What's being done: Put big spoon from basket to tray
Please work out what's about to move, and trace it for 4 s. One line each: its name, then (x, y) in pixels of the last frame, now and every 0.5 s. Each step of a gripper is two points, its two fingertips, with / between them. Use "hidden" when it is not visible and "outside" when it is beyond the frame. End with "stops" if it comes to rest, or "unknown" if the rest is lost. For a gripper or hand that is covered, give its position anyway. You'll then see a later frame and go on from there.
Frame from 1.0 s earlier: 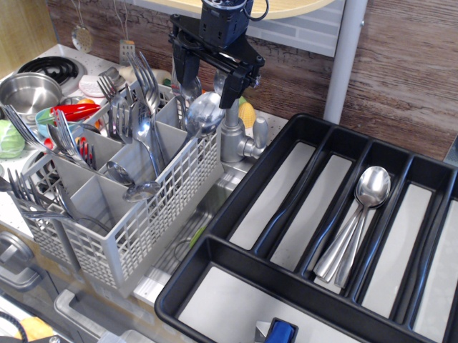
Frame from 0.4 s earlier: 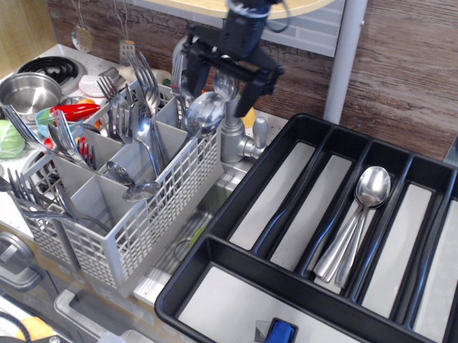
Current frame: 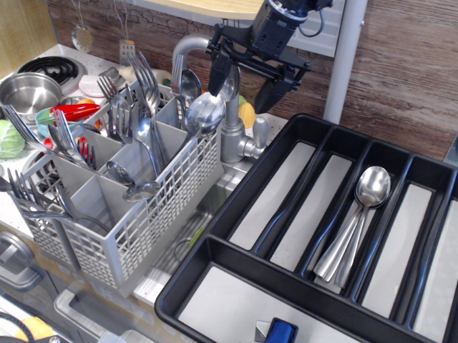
big silver spoon: (188, 139) (188, 139) (188, 139) (185, 137) (181, 135) (200, 105) (241, 59) (318, 92) (371, 148)
black robot gripper: (213, 95)/(258, 112) (208, 97)/(251, 115) (185, 111)/(228, 127) (184, 114)/(211, 125) (182, 116)/(194, 122) (198, 87)/(208, 93) (238, 37)/(250, 44) (315, 70)/(327, 76) (369, 128)/(382, 134)

